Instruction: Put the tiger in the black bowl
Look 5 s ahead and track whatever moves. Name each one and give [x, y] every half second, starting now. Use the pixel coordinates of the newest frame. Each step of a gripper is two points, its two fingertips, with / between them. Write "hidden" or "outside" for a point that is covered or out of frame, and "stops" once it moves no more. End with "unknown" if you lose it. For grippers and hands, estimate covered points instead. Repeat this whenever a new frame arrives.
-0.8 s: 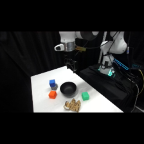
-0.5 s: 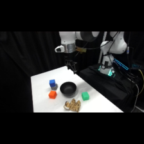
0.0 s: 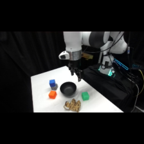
plush tiger toy: [72, 106] [72, 106] [72, 106] [72, 106] [72, 106] [72, 105] [72, 99] [68, 87] [66, 80] [67, 82] [68, 86]
black robot gripper: [72, 75]/[79, 81] [71, 87]/[76, 93] [72, 96]/[76, 103] [73, 104]/[76, 110] [73, 105]/[76, 110] [74, 106]/[75, 109] [74, 99]/[75, 102] [69, 87]/[70, 89] [66, 80]/[67, 83] [67, 83]/[68, 85] [68, 86]/[69, 88]

